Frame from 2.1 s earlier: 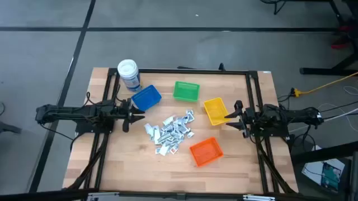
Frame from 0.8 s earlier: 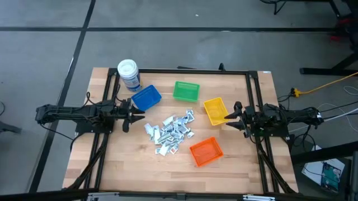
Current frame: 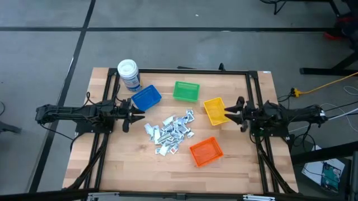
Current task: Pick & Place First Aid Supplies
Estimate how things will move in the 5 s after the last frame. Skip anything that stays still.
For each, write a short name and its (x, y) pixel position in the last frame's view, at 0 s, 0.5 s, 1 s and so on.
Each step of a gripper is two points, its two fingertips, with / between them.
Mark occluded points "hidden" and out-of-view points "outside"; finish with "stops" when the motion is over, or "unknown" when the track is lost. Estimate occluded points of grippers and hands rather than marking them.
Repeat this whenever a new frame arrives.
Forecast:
small wipe packet: (185, 119) (185, 119) (185, 119) (185, 119) (185, 119) hidden hidden hidden hidden (188, 106) (185, 91)
robot's right gripper: (224, 114)/(224, 109) (209, 110)/(210, 104) (190, 114)/(191, 108) (186, 119)/(189, 116) (187, 118)/(191, 116) (184, 118)/(188, 116) (186, 117)/(186, 117) (187, 115)/(187, 115) (189, 110)/(189, 110) (193, 101)/(193, 101) (196, 84)/(196, 84)

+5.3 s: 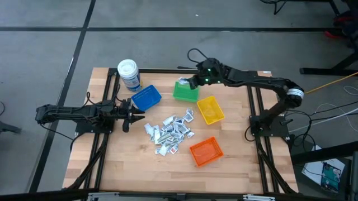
small wipe packet: (183, 81) (171, 87) (159, 92) (152, 96) (150, 96) stops
robot's right gripper: (188, 79)/(188, 79) (165, 80)/(165, 80) (158, 93)/(158, 93) (157, 94)/(158, 92) (164, 104)/(166, 99) (173, 122)/(173, 116) (181, 125)/(181, 120) (181, 124)/(182, 119) (181, 125)/(181, 121) (181, 123)/(181, 122) (175, 119)/(175, 118)

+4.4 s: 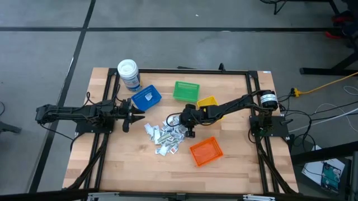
small wipe packet: hidden hidden hidden (154, 93) (149, 94) (147, 99) (145, 103) stops
robot's right gripper: (181, 123)/(181, 122) (177, 120)/(177, 120) (166, 107)/(166, 107) (156, 93)/(156, 92) (152, 96)/(152, 96) (153, 99)/(153, 94) (159, 100)/(160, 95) (166, 108)/(166, 105) (176, 119)/(176, 117) (178, 117)/(178, 115) (178, 118)/(179, 114)

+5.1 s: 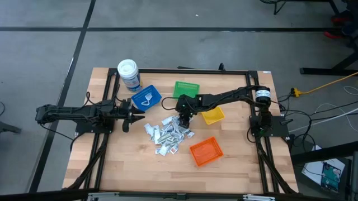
small wipe packet: (177, 120) (178, 120) (178, 120) (178, 119) (178, 111) (175, 97) (168, 92) (157, 94) (150, 96) (149, 100) (150, 100)
robot's right gripper: (178, 119)/(179, 114) (178, 115)/(179, 113) (178, 115)/(178, 114) (178, 116)/(178, 116) (176, 111)/(176, 111) (175, 93)/(175, 93) (169, 87)/(169, 87) (156, 87)/(156, 87) (147, 90)/(148, 90) (147, 93)/(149, 91) (154, 101)/(155, 97)

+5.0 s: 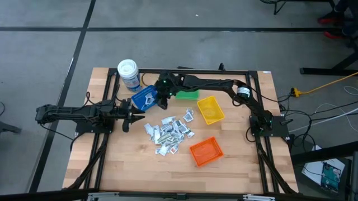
white rectangular packet: (167, 121) (167, 121) (167, 121) (167, 121) (167, 120) (168, 119) (168, 118) hidden hidden (181, 97) (183, 96)
robot's right gripper: (154, 101)/(155, 97) (167, 111)/(167, 107) (174, 120)/(174, 117) (174, 119)/(174, 116) (172, 117)/(171, 113) (173, 115)/(172, 112) (174, 115)/(174, 115) (177, 119)/(177, 118) (180, 110)/(180, 110) (186, 98)/(186, 98) (193, 87)/(193, 87)

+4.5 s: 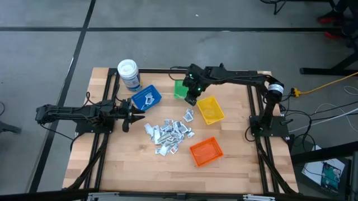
white rectangular packet: (181, 97) (183, 96) (186, 95) (187, 94) hidden hidden hidden (188, 94) stops
robot's right gripper: (186, 98)/(186, 98) (193, 87)/(193, 87) (192, 87)/(193, 86) (188, 90)/(191, 86) (181, 107)/(182, 101) (173, 126)/(173, 120) (170, 134)/(171, 129) (169, 140)/(169, 135) (167, 137)/(167, 134) (166, 138)/(167, 135) (166, 131)/(166, 131)

